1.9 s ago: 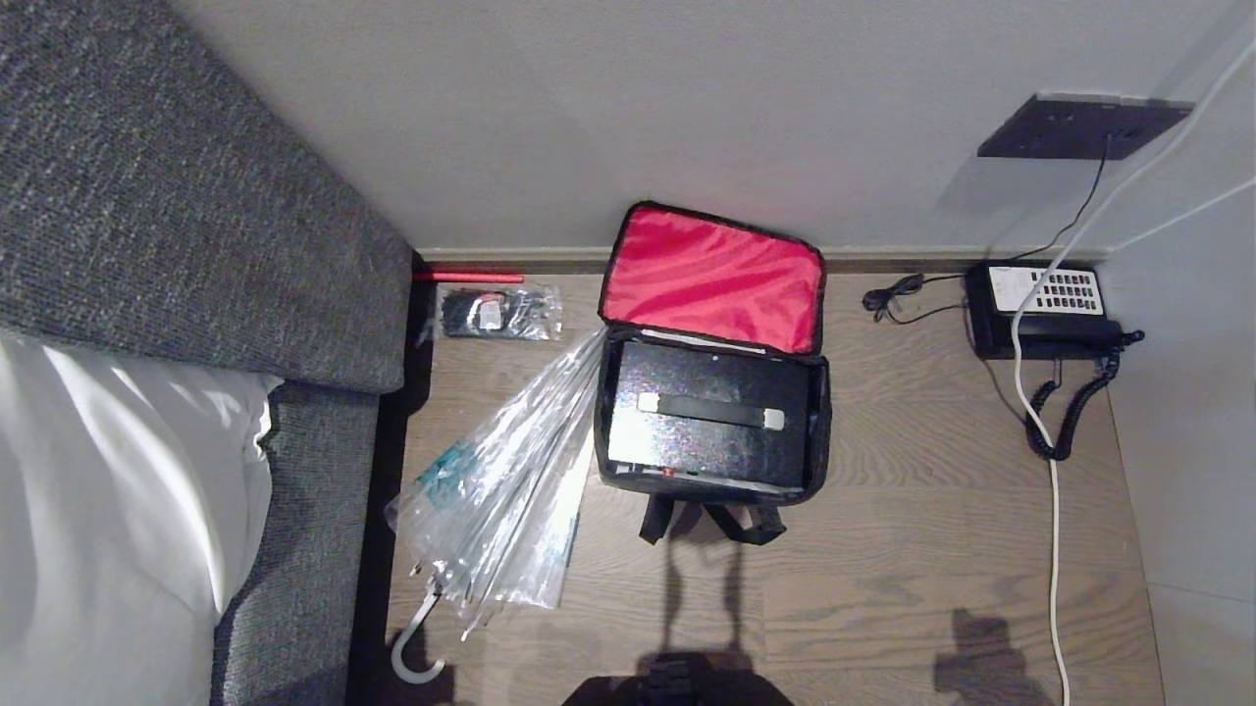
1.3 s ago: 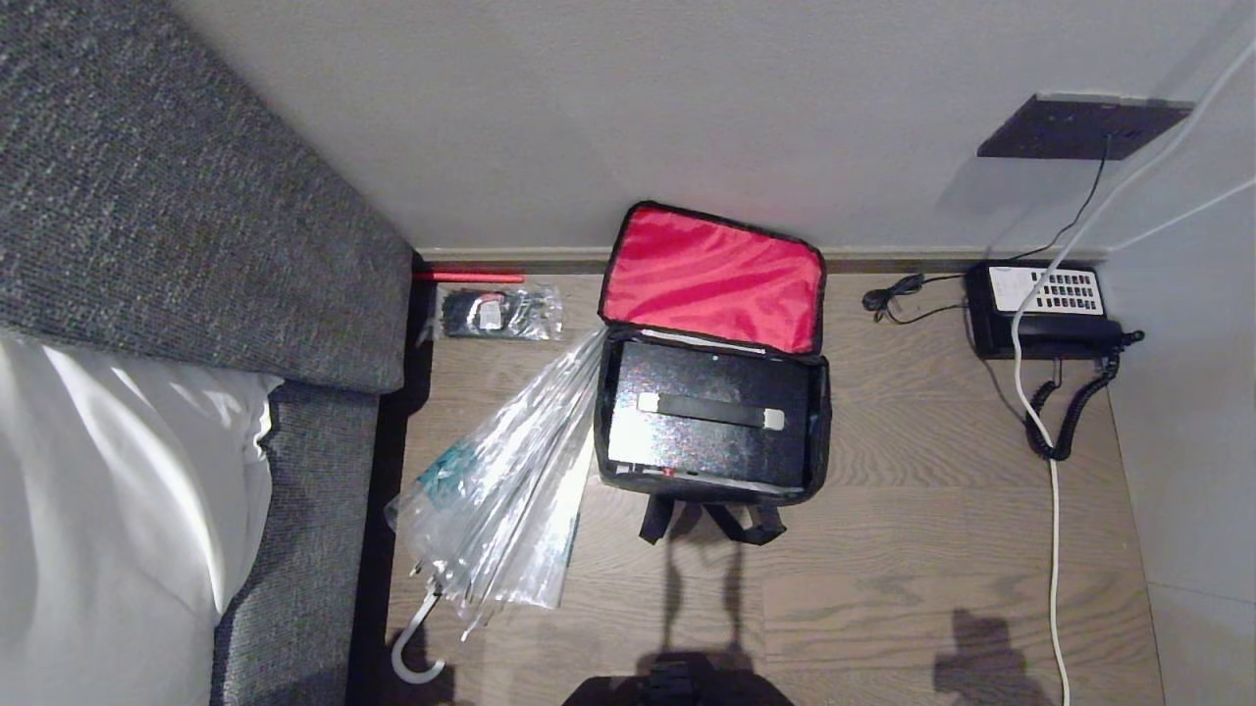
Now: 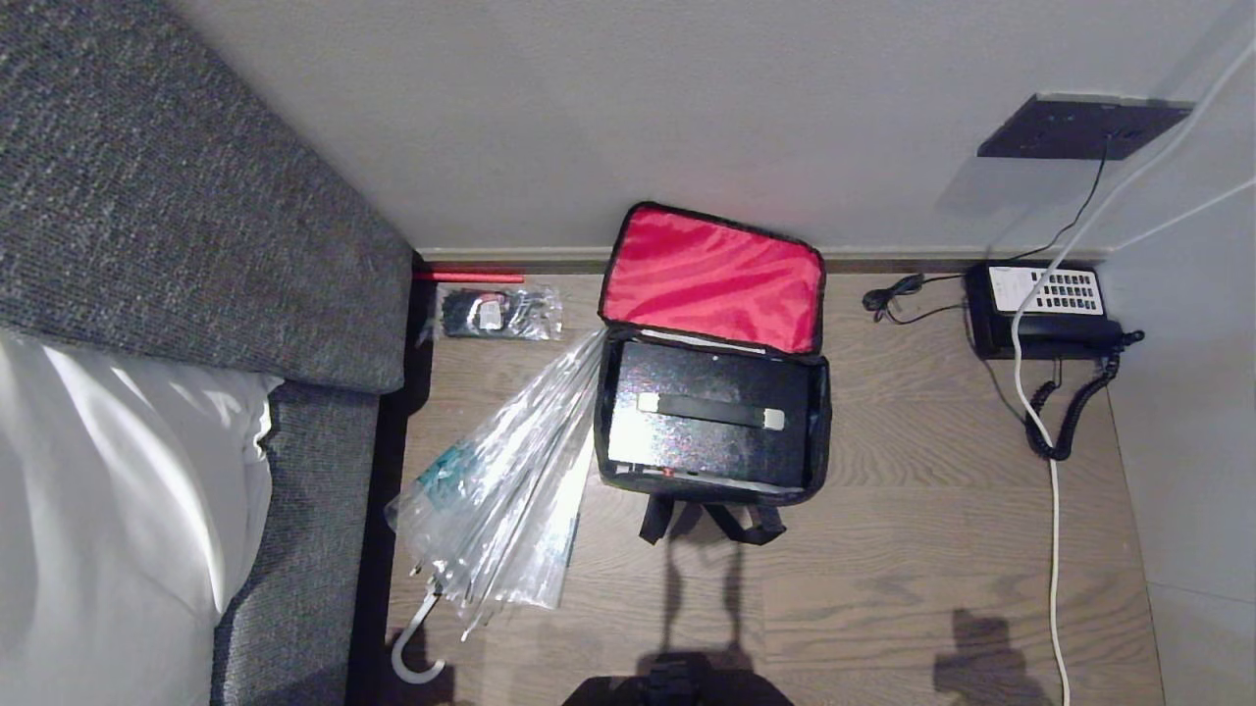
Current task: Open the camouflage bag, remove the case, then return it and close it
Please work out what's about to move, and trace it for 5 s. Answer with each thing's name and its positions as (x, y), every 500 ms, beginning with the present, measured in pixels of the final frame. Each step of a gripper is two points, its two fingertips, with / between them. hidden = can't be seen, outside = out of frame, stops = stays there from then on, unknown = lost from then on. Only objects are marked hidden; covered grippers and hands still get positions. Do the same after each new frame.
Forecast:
dark camouflage bag with red lining: (712, 365) (712, 365) (712, 365) (712, 365) (712, 365) (712, 365) (712, 365) (712, 365) (712, 365) (710, 379) (707, 400)
black case with handle: (709, 414) (709, 414) (709, 414) (709, 414) (709, 414) (709, 414) (709, 414) (709, 414) (709, 414) (706, 425) (703, 442)

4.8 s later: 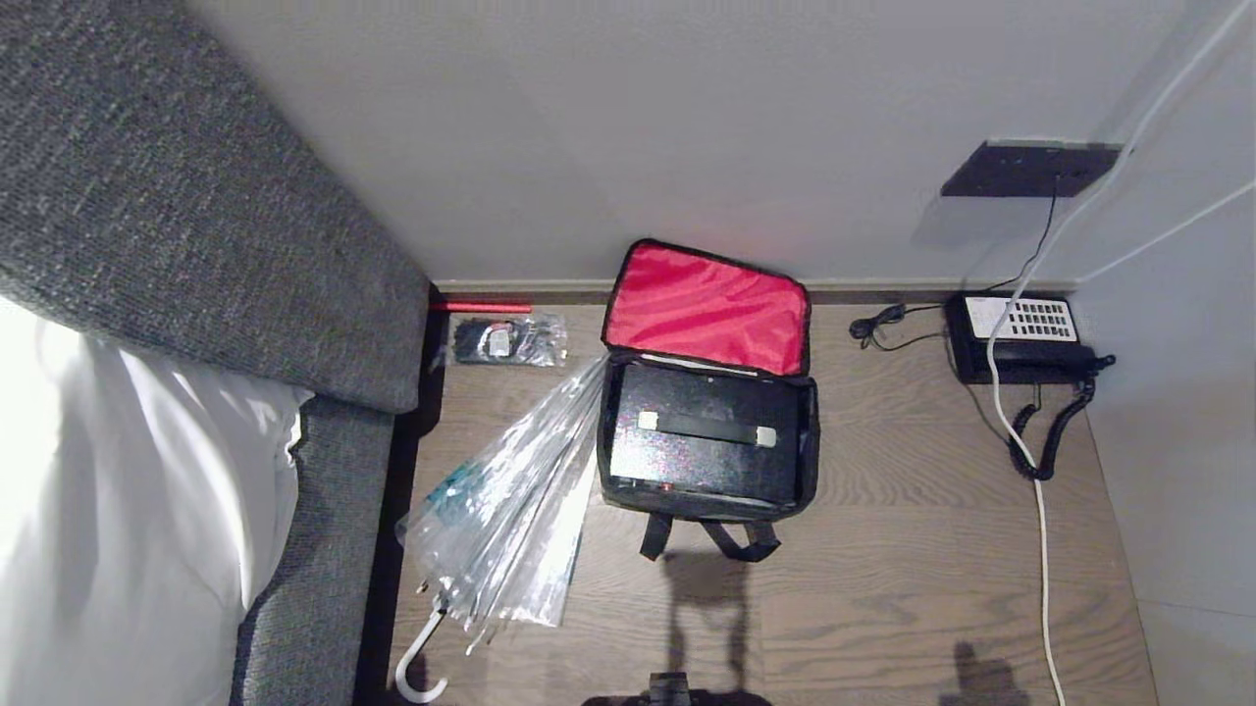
dark camouflage bag with red lining: (709, 388) (705, 418) (702, 444) (701, 453) (701, 452) (702, 441) (704, 429) stops
black case with handle: (704, 431) (702, 456) (700, 475) (699, 482) (699, 481) (700, 472) (702, 464) stops

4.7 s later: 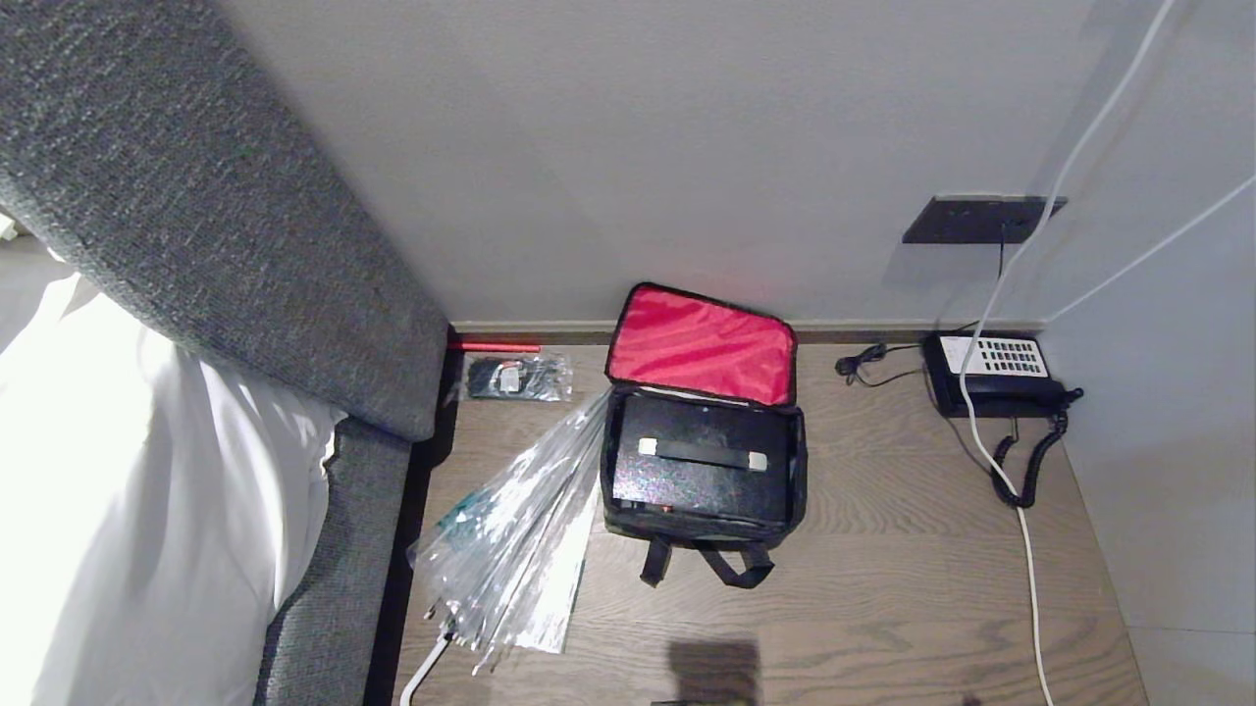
robot's right gripper: outside outside outside outside outside (1196, 633)/(1198, 632) (940, 520)/(942, 520) (774, 456)/(776, 456) (723, 468)/(725, 467) (704, 498)/(736, 469) (729, 470)/(762, 418)

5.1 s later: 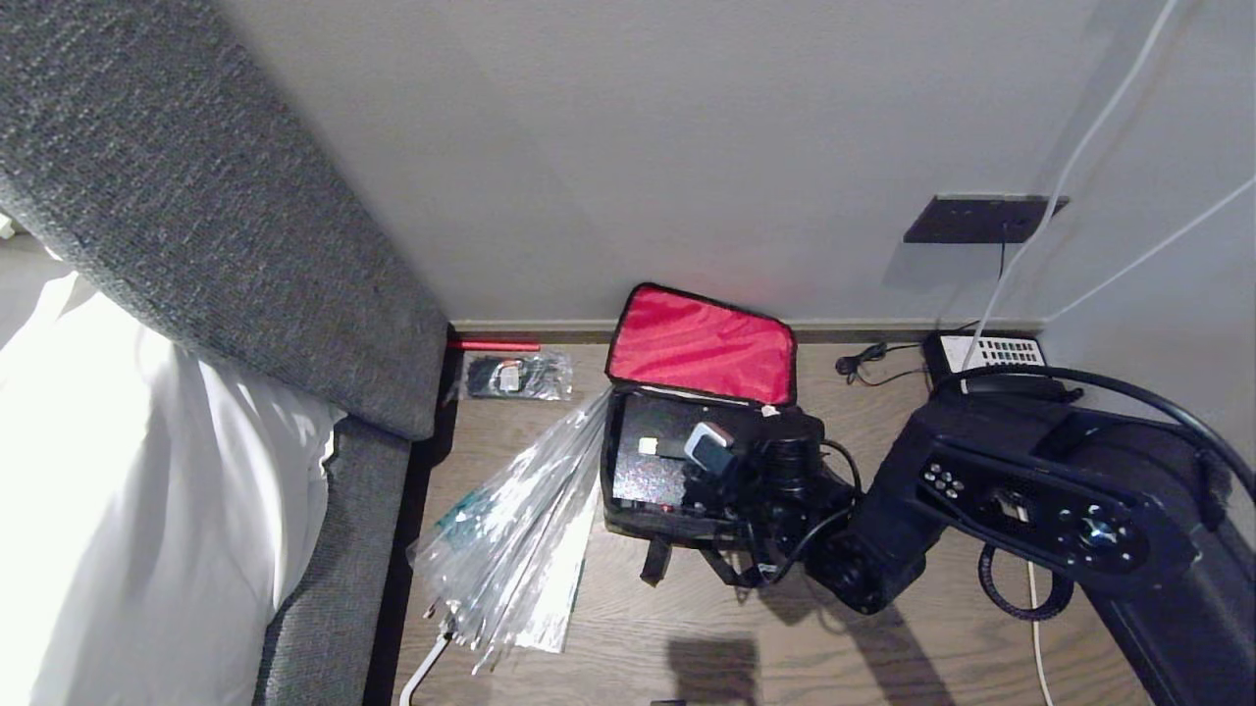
robot's right gripper: (730, 468)/(760, 414) (704, 478)/(728, 421) (714, 471)/(734, 415) (713, 467)/(734, 412) (707, 477)/(732, 421) (701, 469)/(723, 412) (704, 450)/(722, 393) (705, 423)/(727, 369) (704, 442)/(721, 385) (715, 461)/(735, 397) (792, 416)/(849, 345)

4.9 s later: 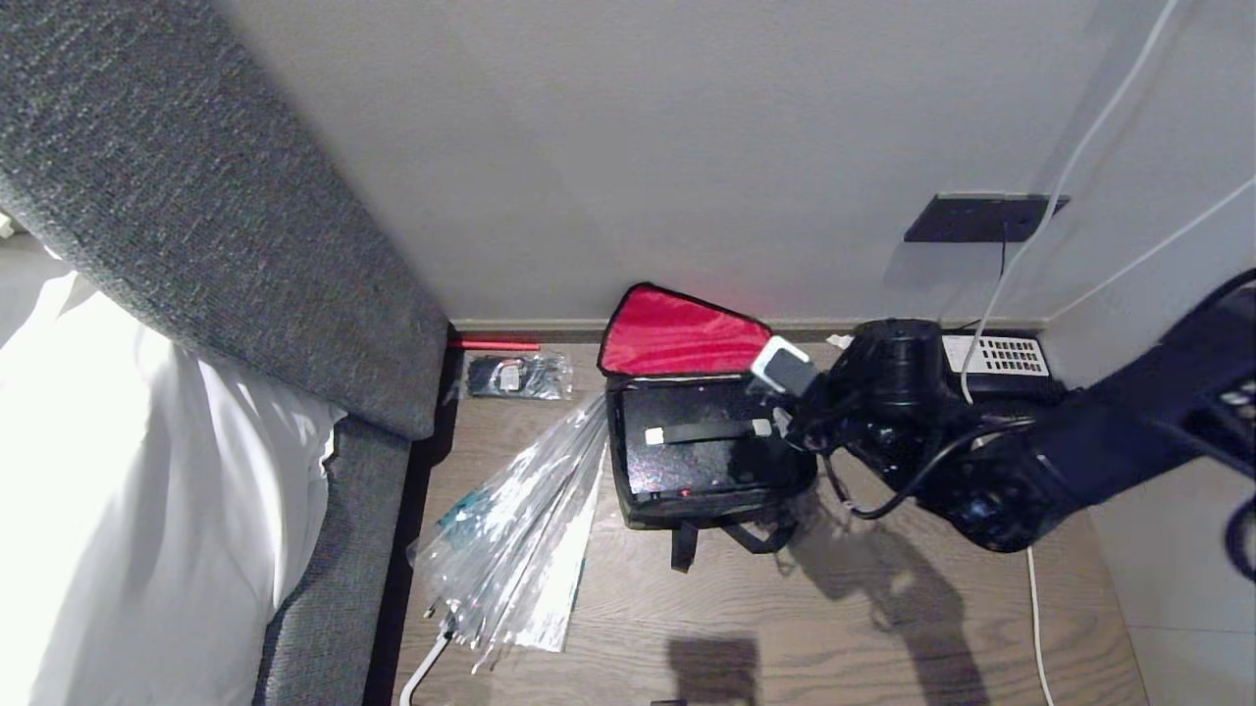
dark camouflage bag with red lining: (704, 414) (704, 414) (704, 414) (705, 403) (706, 390) (709, 385) (710, 398) stops
robot's right gripper: (776, 412)/(826, 341) (887, 529)/(970, 468) (919, 560)/(1006, 496) (917, 558)/(1003, 492) (911, 563)/(996, 496) (911, 564)/(995, 496) (909, 564)/(993, 495) (908, 571)/(985, 495) (868, 542)/(930, 464) (758, 467)/(795, 389) (749, 451)/(756, 378)

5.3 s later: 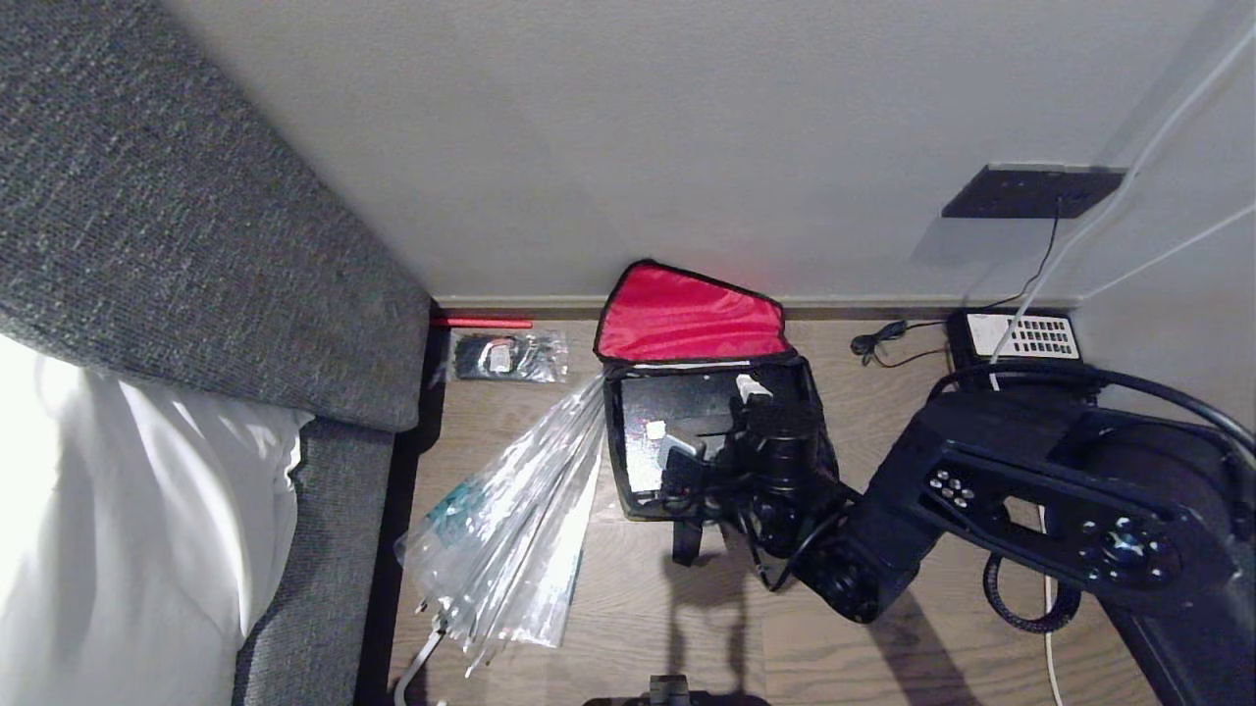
robot's right gripper: (720, 450)/(735, 382) (711, 458)/(726, 392) (710, 455)/(721, 390) (710, 457)/(720, 395) (722, 429)/(739, 363) (778, 419)/(812, 339) (925, 453)/(988, 354) (1073, 483)/(1168, 367) (1112, 485)/(1225, 367) (1110, 493)/(1220, 376) (1104, 491)/(1211, 375)

